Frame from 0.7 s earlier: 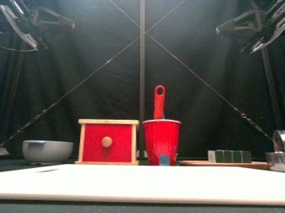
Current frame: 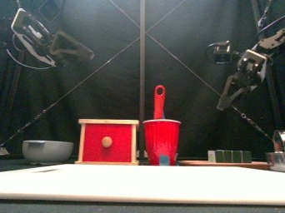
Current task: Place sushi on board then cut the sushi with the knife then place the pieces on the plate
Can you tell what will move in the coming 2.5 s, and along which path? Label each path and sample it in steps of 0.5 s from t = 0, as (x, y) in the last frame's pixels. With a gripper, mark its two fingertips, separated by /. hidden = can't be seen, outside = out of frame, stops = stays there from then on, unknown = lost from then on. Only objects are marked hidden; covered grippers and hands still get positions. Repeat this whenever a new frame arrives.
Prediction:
green toy sushi roll: (230, 157) (230, 157) (230, 157) (230, 157) (228, 144) (224, 123)
robot's right gripper: (220, 99)/(220, 100) (225, 125)/(220, 126) (227, 142)/(221, 140) (234, 155)/(227, 152) (233, 147)/(231, 146) (219, 112)/(226, 120)

